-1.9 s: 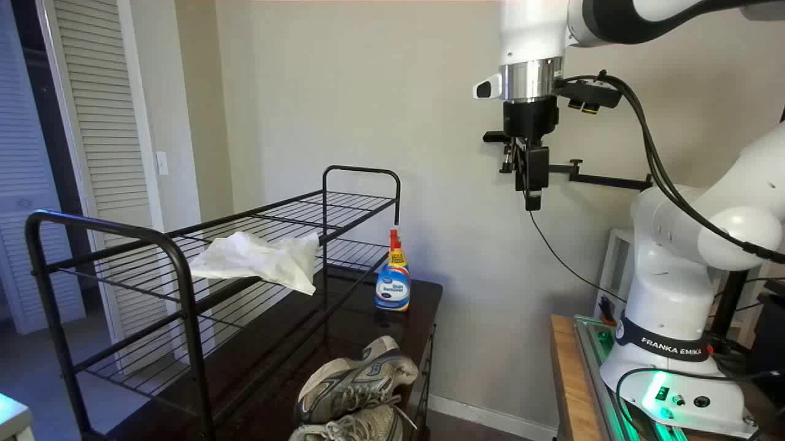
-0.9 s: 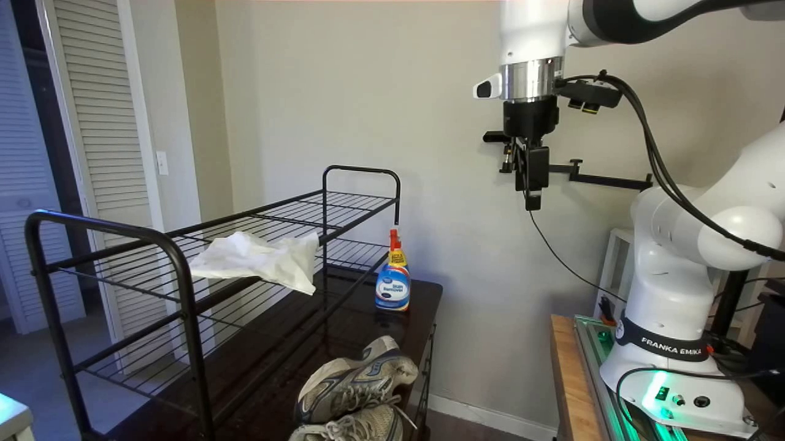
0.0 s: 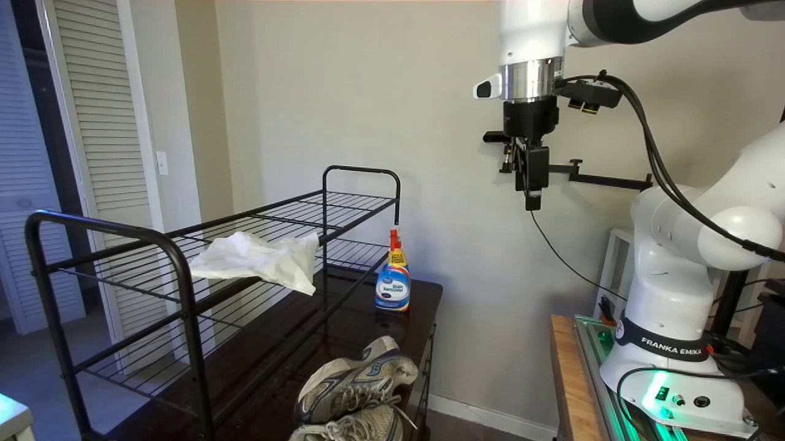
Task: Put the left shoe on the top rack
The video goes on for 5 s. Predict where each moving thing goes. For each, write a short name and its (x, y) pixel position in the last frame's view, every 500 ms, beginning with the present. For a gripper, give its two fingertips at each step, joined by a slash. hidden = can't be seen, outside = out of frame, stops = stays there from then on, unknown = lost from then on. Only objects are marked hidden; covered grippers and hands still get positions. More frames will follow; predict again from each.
gripper: (520, 189)/(529, 208) (520, 189)/(529, 208) (493, 211)/(511, 238) (438, 244)/(468, 281) (417, 249)/(447, 285) (359, 320)/(401, 359) (294, 387)/(346, 413) (277, 440)/outside (269, 438)/outside outside outside

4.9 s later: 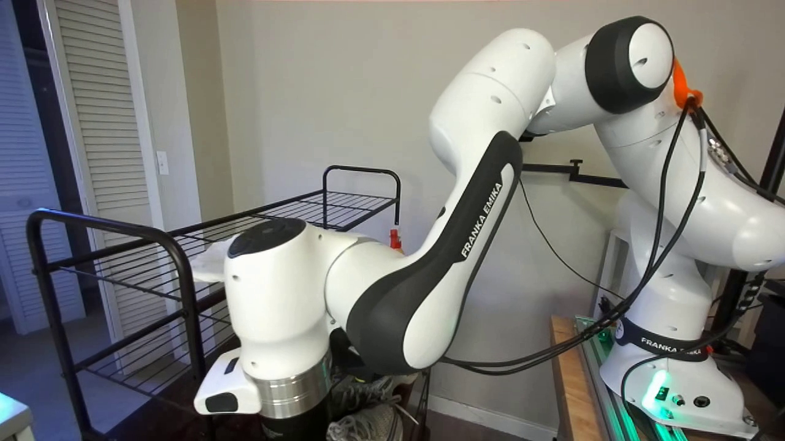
grey and blue sneaker: (348, 434) (348, 434) (348, 434) (351, 437) hidden hidden hidden (337, 439) (347, 371) (358, 298) (366, 209)
gripper: outside outside outside outside outside outside outside outside (412, 364)/(419, 368) (422, 302)/(429, 306) (377, 211)/(382, 214)

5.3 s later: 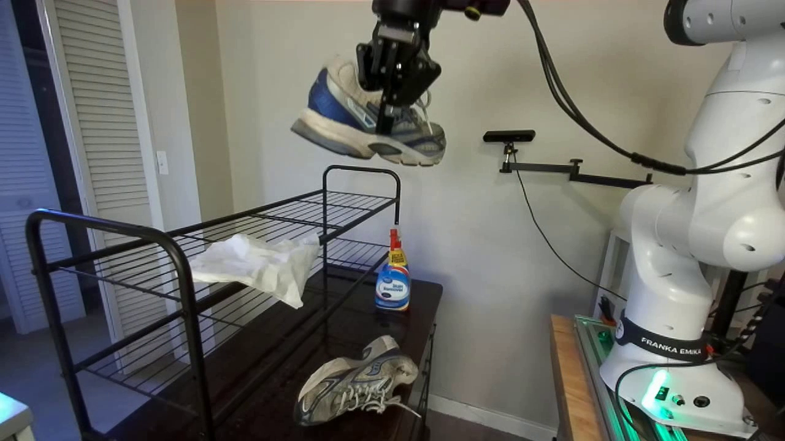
grey and blue sneaker: (368, 119) (368, 91) (365, 104) (355, 107) (340, 109) (331, 131) (321, 153) (313, 172) (306, 181) (300, 190) (296, 198)
gripper: (377, 127)/(380, 129) (374, 95)/(376, 96) (357, 107)/(358, 107) (336, 108)/(336, 107) (319, 108)/(318, 107) (302, 135)/(299, 134) (293, 153)/(290, 153) (286, 170)/(284, 170) (286, 170)/(284, 170) (275, 180)/(273, 181) (273, 199)/(271, 200)

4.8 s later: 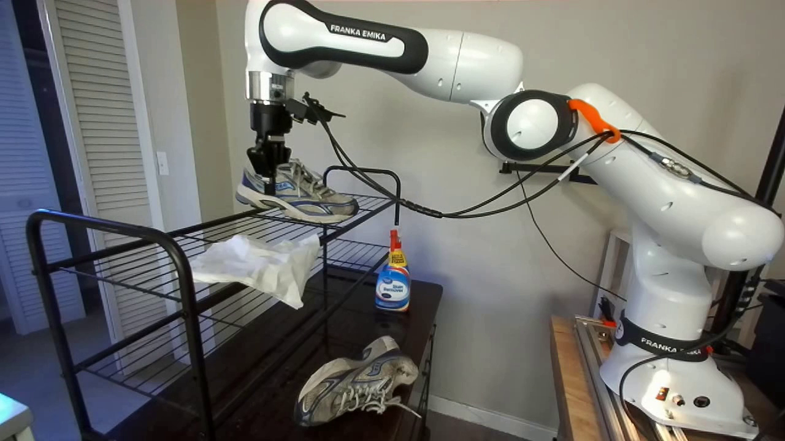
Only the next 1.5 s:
gripper: (273, 192)/(271, 193) (272, 202)/(270, 203) (275, 197)/(263, 200) (270, 163)/(244, 164)

